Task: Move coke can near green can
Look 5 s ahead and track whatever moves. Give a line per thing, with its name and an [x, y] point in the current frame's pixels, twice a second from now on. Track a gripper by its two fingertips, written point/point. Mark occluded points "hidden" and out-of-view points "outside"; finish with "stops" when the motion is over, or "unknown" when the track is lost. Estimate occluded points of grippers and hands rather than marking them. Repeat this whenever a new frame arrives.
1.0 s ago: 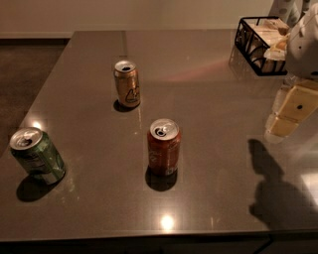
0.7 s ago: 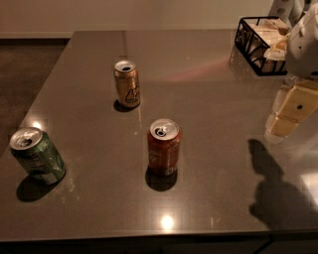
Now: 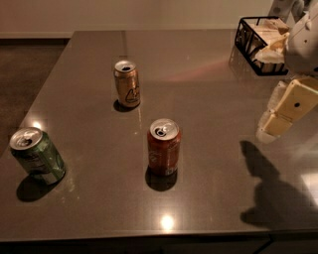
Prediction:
robot gripper: [263, 139]/[257, 57] [258, 137]/[252, 56] [256, 137]/[250, 56] [251, 141]/[239, 58] [233, 153]/[223, 68] [210, 169]/[204, 82] [181, 177]/[183, 93] [161, 179]/[169, 96] [154, 182]/[164, 99] [155, 179]/[163, 108] [150, 167]/[156, 123]

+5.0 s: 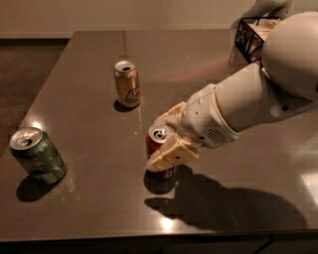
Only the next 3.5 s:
red coke can: [161, 151] [154, 146] [140, 139] [122, 135] [106, 136] [96, 142] [85, 148] [79, 152]
robot gripper: [150, 167]/[156, 123] [142, 155]/[147, 118] [126, 145]/[132, 110] [107, 142]/[116, 105] [89, 143]/[100, 105] [78, 150]/[89, 111] [67, 157]/[77, 118] [59, 162]/[69, 123]

